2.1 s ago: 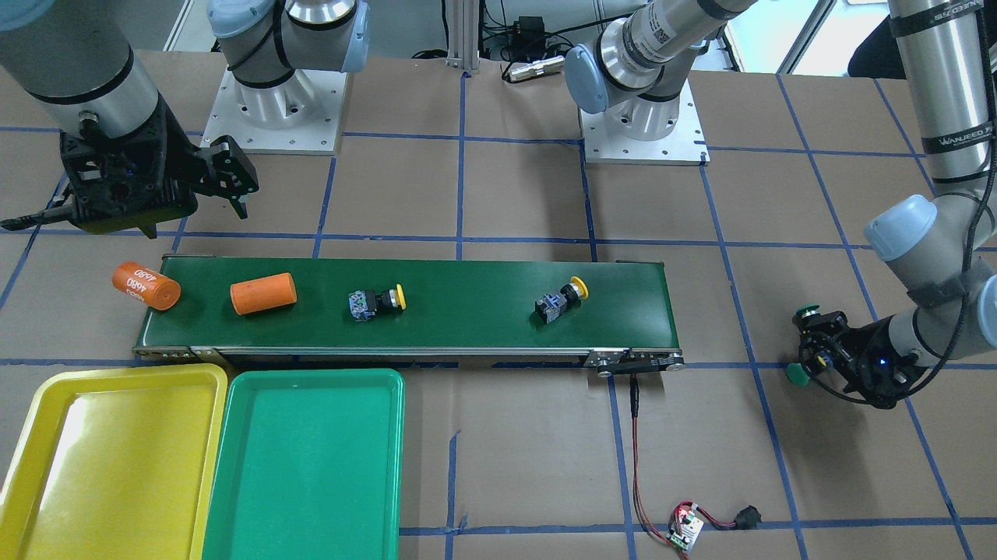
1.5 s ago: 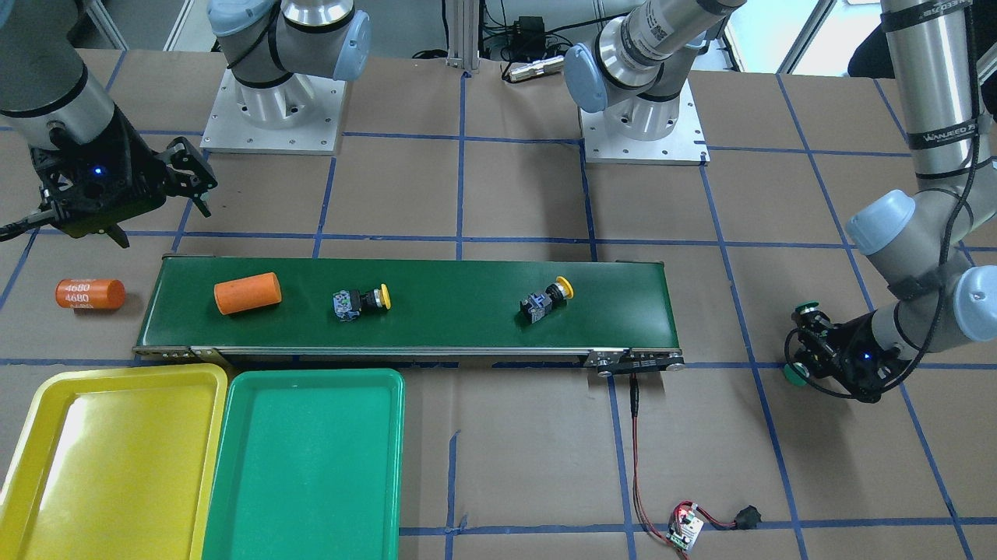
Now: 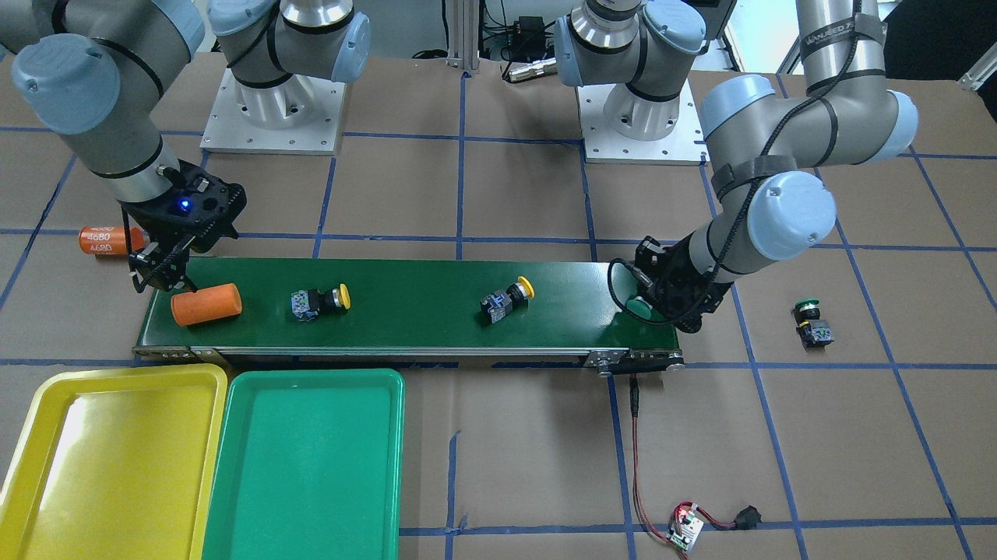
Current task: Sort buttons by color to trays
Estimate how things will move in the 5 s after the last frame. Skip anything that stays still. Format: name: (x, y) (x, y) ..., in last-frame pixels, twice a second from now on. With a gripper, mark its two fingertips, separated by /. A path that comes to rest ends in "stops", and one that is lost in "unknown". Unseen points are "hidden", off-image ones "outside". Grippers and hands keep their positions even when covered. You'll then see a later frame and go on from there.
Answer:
plain orange cylinder: (206, 305) (191, 304) (177, 304) (161, 304) (144, 306) (126, 308) hidden hidden hidden (73, 356) (76, 355)
yellow push button: (321, 302) (308, 302) (295, 302) (280, 304) (263, 309) (246, 314) (161, 379) (131, 408) (140, 414) (148, 420) (148, 420)
yellow push button: (506, 300) (494, 300) (481, 300) (469, 300) (457, 300) (444, 300) (432, 300) (419, 300) (407, 300) (394, 300) (381, 300)
green push button: (651, 306) (632, 308) (614, 309) (598, 309) (586, 308) (573, 306) (562, 306) (550, 307) (538, 307) (525, 308) (512, 308)
green push button: (812, 324) (812, 324) (812, 324) (812, 324) (812, 324) (812, 324) (812, 324) (809, 320) (805, 314) (793, 306) (716, 284)
robot's left gripper: (658, 298)/(643, 285) (623, 304)/(610, 288) (619, 316)/(608, 298) (645, 325)/(619, 288) (766, 329)/(715, 294) (816, 313)/(764, 305) (832, 326)/(784, 328) (836, 339)/(790, 341) (814, 330)/(780, 331) (803, 314)/(781, 314) (733, 293)/(709, 284)
robot's right gripper: (232, 238)/(194, 287) (252, 258)/(229, 309) (263, 274)/(251, 326) (266, 276)/(257, 326) (264, 290)/(260, 314) (235, 306)/(228, 329) (138, 369)/(122, 395) (123, 398)/(107, 425) (135, 361)/(102, 420) (171, 289)/(151, 345) (208, 289)/(200, 341)

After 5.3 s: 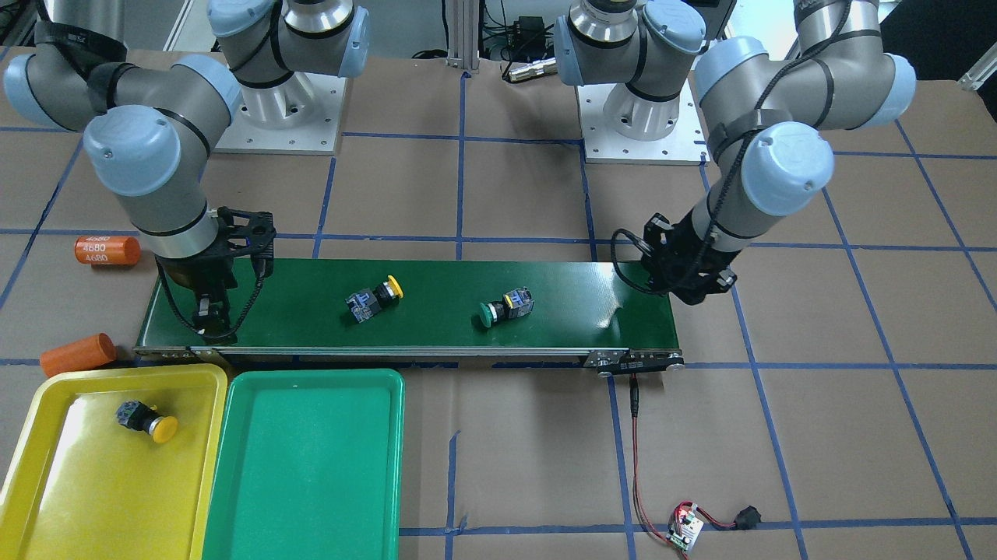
yellow push button: (374, 300) (362, 300) (350, 300) (339, 300) (333, 302) (283, 331) (226, 370) (178, 427) (141, 473) stops
green push button: (505, 308) (494, 308) (482, 308) (470, 308) (457, 308) (445, 307) (433, 306) (422, 306) (410, 306) (398, 306) (385, 306)
green push button: (671, 272) (636, 278) (608, 286) (596, 298) (583, 300) (573, 299) (562, 299) (551, 299) (539, 299) (527, 299) (514, 299)
robot's left gripper: (677, 285)/(657, 268) (629, 287)/(620, 264) (608, 300)/(602, 277) (602, 313)/(593, 277) (622, 315)/(594, 265) (662, 268)/(605, 230) (705, 215)/(634, 201) (691, 201)/(621, 195) (697, 199)/(626, 195) (700, 194)/(629, 190) (701, 191)/(630, 187)
robot's right gripper: (232, 289)/(230, 339) (264, 291)/(267, 340) (278, 291)/(282, 340) (303, 293)/(308, 341) (311, 299)/(314, 335) (291, 318)/(291, 337) (185, 373)/(176, 396) (115, 421)/(101, 447) (117, 385)/(79, 449) (161, 287)/(137, 347) (212, 263)/(201, 317)

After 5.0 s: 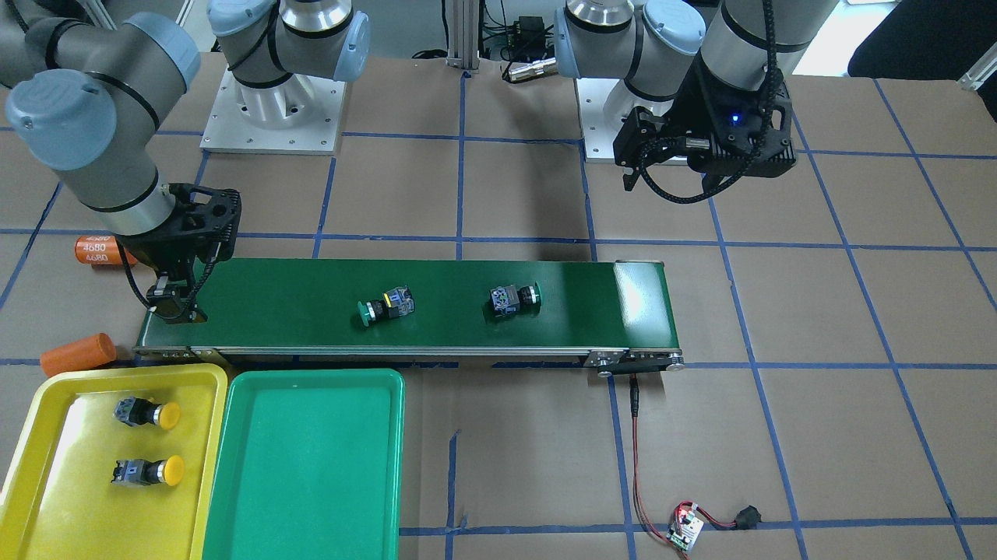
green push button: (385, 306) (372, 306) (360, 306) (348, 306) (336, 306) (324, 306) (312, 307) (301, 320) (289, 357) (276, 401) (263, 444)
green push button: (514, 299) (503, 299) (491, 299) (479, 299) (468, 299) (456, 298) (444, 297) (431, 297) (419, 297) (406, 297) (393, 297)
robot's right gripper: (213, 263)/(201, 317) (236, 277)/(229, 329) (248, 284)/(244, 336) (248, 283)/(244, 334) (261, 282)/(264, 332) (293, 281)/(297, 330) (306, 290)/(309, 336) (299, 313)/(300, 333) (277, 385)/(274, 405) (260, 419)/(255, 442) (247, 366)/(233, 423)

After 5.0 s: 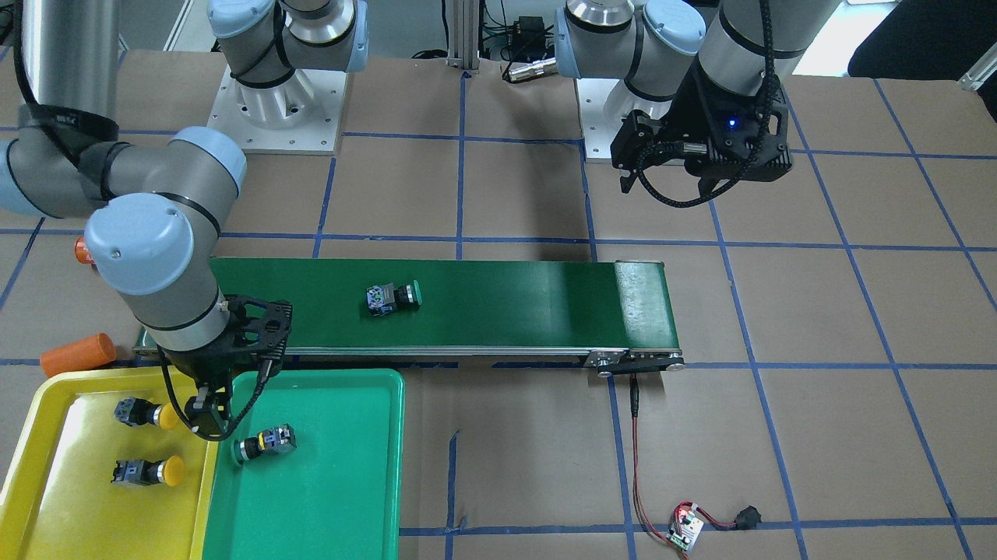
green push button: (393, 297) (380, 297) (367, 297) (354, 296) (341, 296) (327, 296) (314, 296) (301, 308) (289, 328) (281, 367) (273, 407)
robot's right gripper: (247, 365)/(233, 422) (237, 288)/(221, 343) (258, 259)/(246, 310) (270, 265)/(259, 316) (274, 268)/(265, 318) (279, 268)/(270, 318) (288, 271)/(282, 320) (289, 289)/(286, 316) (277, 321)/(273, 344) (272, 404)/(266, 431) (267, 373)/(253, 429)

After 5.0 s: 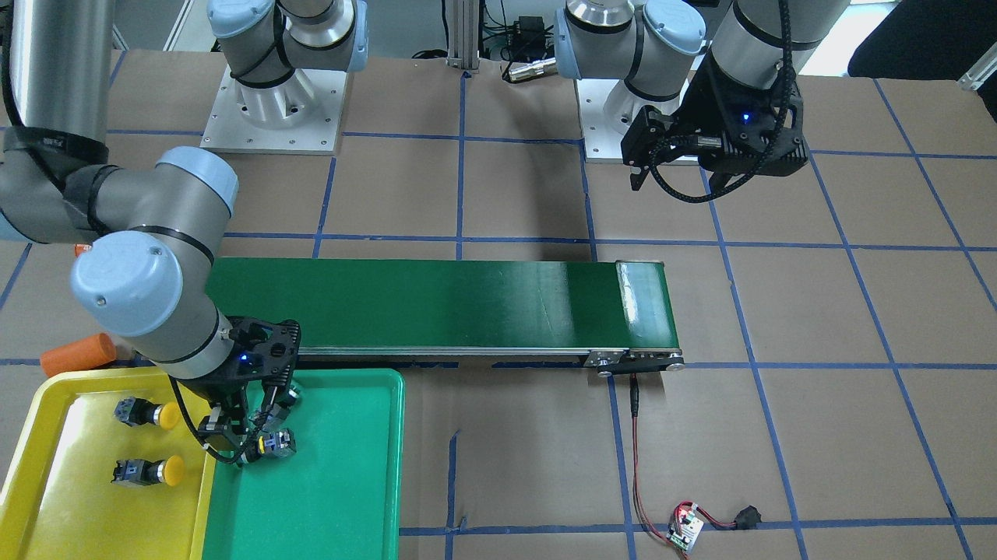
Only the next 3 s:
robot's right gripper: (267, 372)/(253, 429) (253, 283)/(215, 345) (267, 240)/(194, 280) (277, 229)/(194, 242) stops

